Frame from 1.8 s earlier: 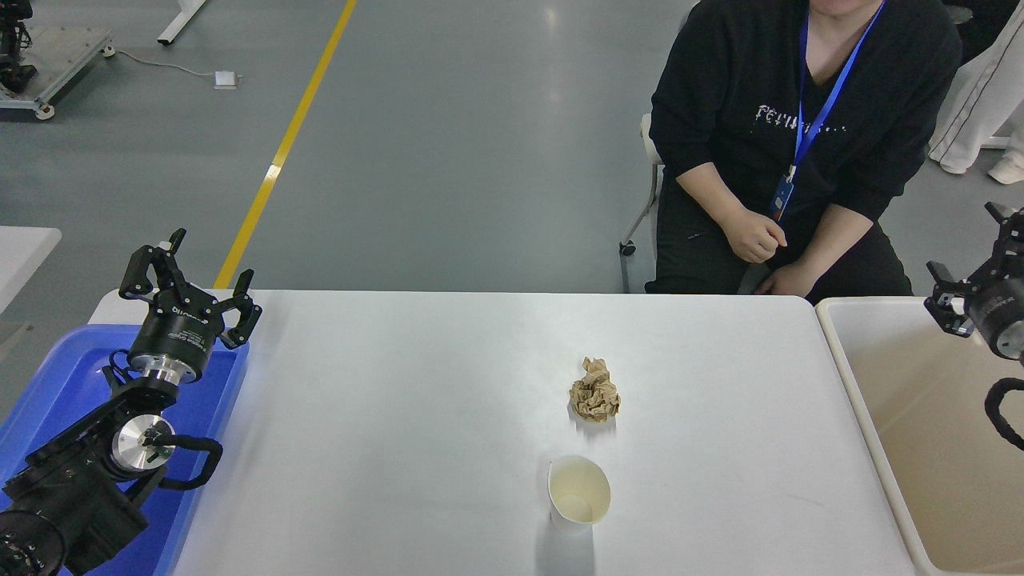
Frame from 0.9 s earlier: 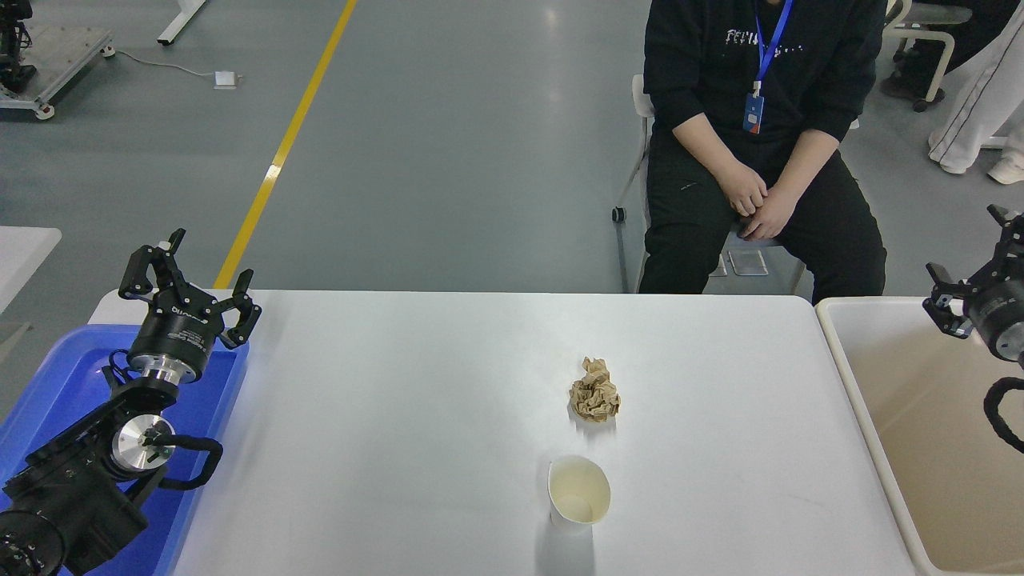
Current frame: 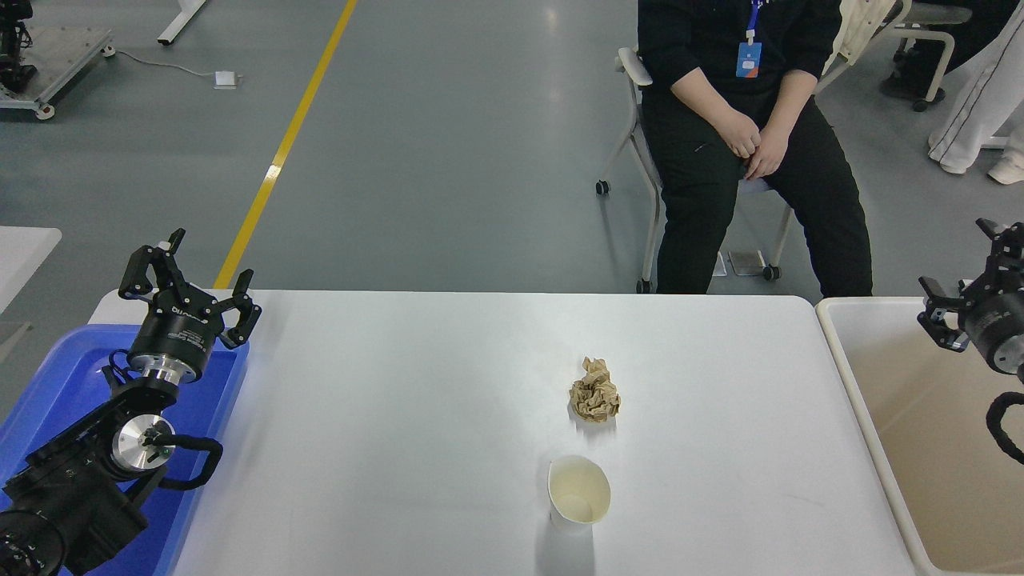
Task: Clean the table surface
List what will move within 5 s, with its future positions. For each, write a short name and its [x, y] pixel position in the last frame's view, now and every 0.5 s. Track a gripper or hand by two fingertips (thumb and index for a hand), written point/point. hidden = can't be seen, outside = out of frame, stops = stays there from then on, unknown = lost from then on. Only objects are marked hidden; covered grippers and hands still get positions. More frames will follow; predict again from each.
white paper cup: [578, 494] [578, 494] [578, 494] [578, 494] [578, 494] [578, 494] [578, 494] [578, 494] [580, 494] [589, 484] [593, 453]
left hand: [757, 139]/[752, 154] [756, 139]/[751, 154] [752, 138]/[747, 153] [731, 131]/[726, 145] [683, 109]/[676, 124] [633, 91]/[626, 106] [595, 83]/[589, 97] [565, 77]/[560, 92] [536, 74]/[531, 88] [503, 72]/[498, 86] [470, 71]/[466, 85]
right hand: [750, 162]/[747, 178] [748, 163]/[745, 179] [743, 164]/[740, 181] [726, 159]/[723, 177] [678, 134]/[675, 151] [630, 109]/[629, 126] [594, 99]/[595, 114] [565, 92]/[568, 107] [536, 87]/[539, 102] [503, 85]/[508, 99] [470, 82]/[477, 95]
robot's right gripper: [986, 218]/[931, 271] [912, 196]/[900, 257] [772, 206]/[815, 229] [633, 369]/[675, 339] [593, 458]/[627, 410] [589, 493]/[623, 446] [580, 479]/[623, 446] [575, 486]/[616, 458] [578, 489]/[614, 466] [600, 471]/[600, 471] [600, 445]/[600, 445]

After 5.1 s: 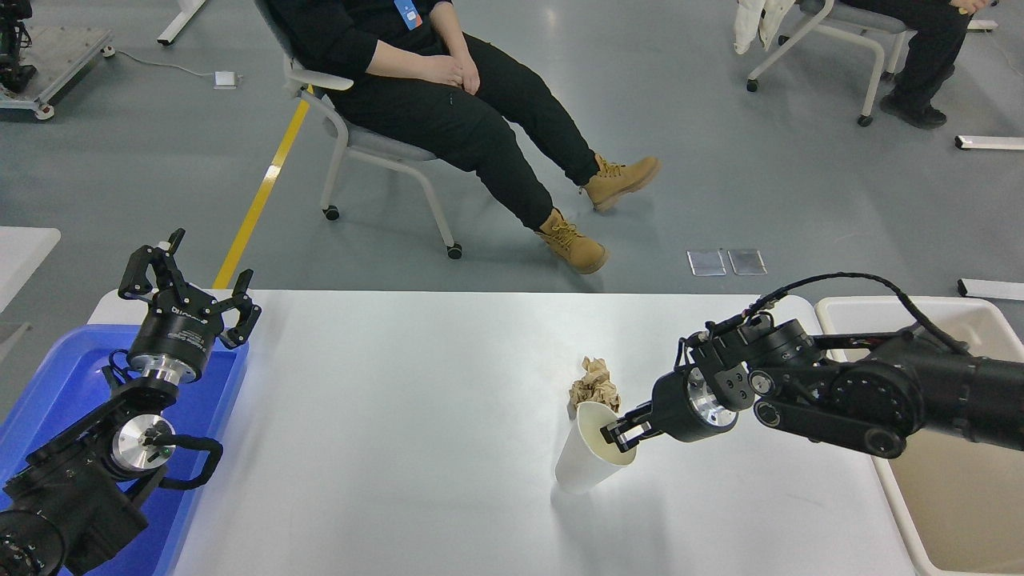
white paper cup: [594, 446] [557, 325] [641, 85] [899, 54] hidden hidden [1002, 414] hidden hidden hidden hidden
left hand: [464, 70]/[459, 85] [440, 67]/[435, 80] [431, 72]/[426, 85] [395, 35]/[395, 51] outside [226, 2]/[229, 13] [296, 16]/[300, 31] [307, 76]/[304, 90] [290, 93]/[286, 106] [290, 96]/[286, 109] [277, 116]/[274, 129]
right hand: [464, 82]/[470, 94] [442, 78]/[451, 91] [432, 82]/[439, 94] [395, 77]/[409, 90] [355, 82]/[373, 93] [343, 84]/[358, 97] [342, 85]/[356, 98] [322, 96]/[335, 112] [304, 101]/[318, 117] [302, 107]/[315, 125] [299, 131]/[307, 148]
robot's right gripper: [598, 431]/[598, 431] [563, 276]/[563, 276] [682, 67]/[682, 67] [969, 76]/[969, 76] outside outside [1022, 416]/outside [995, 402]/outside outside outside outside

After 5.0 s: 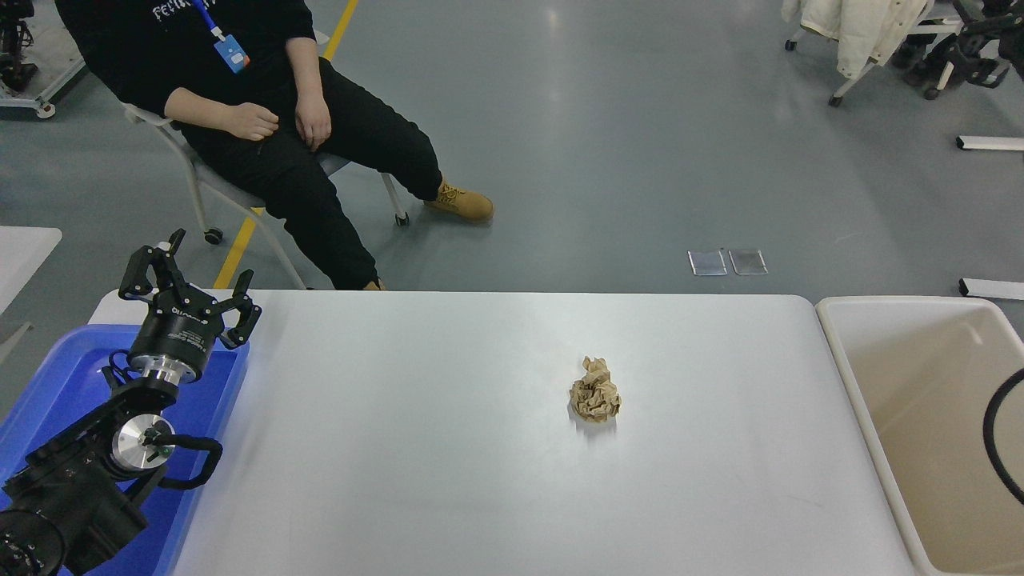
left hand: [277, 117]/[274, 130] [264, 144]/[259, 156] [260, 146]/[254, 159] [238, 140]/[232, 154] [186, 129]/[180, 143] [125, 132]/[118, 144] [109, 135]/[98, 146] [110, 135]/[98, 148] [112, 138]/[101, 150] [123, 141]/[115, 150] [194, 131]/[187, 144]
right hand: [299, 131]/[307, 149] [294, 153]/[302, 171] [289, 158]/[297, 174] [274, 168]/[282, 184] [233, 189]/[244, 205] [166, 211]/[185, 222] [154, 209]/[171, 221] [162, 209]/[177, 220] [163, 207]/[176, 219] [160, 205]/[170, 218] [227, 200]/[235, 216]
robot's right gripper: outside [953, 97]/[882, 153] [900, 204]/[840, 248] [919, 166]/[861, 217] [822, 97]/[807, 159] [615, 162]/[660, 181] [552, 313]/[601, 299] [569, 376]/[616, 356] [572, 401]/[618, 381] [571, 410]/[616, 389] [581, 408]/[608, 396]

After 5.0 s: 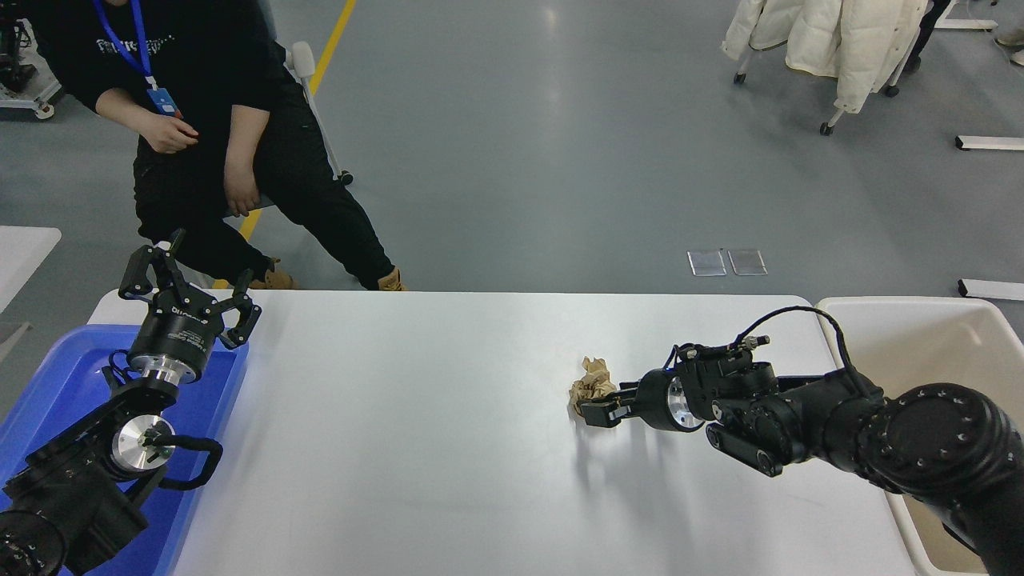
crumpled brown paper: [594, 390] [608, 382] [589, 315] [678, 163] [946, 109] hidden [994, 397] [979, 422] hidden hidden hidden
left hand: [195, 131]/[189, 144] [244, 141]/[238, 154] [285, 160]/[282, 173] [298, 166]/[294, 179] [293, 165]/[290, 178] [291, 165]/[288, 178] [291, 165]/[288, 178] [291, 165]/[288, 178] [290, 165]/[287, 178] [284, 163]/[282, 176] [223, 149]/[218, 164]
right hand: [229, 200]/[237, 216] [271, 194]/[279, 210] [319, 184]/[325, 202] [328, 186]/[334, 203] [323, 184]/[331, 202] [322, 184]/[330, 200] [322, 184]/[330, 200] [321, 184]/[329, 200] [320, 185]/[327, 202] [315, 185]/[323, 202] [302, 192]/[310, 208]
robot's right gripper: [582, 408]/[608, 397] [609, 403]/[609, 403] [582, 336]/[582, 336] [674, 170]/[674, 170] [941, 126]/[941, 126] outside [981, 406]/[981, 406] [952, 418]/[977, 451] [956, 397]/[1000, 448] [995, 239]/[1020, 294] [1001, 121]/[971, 186]

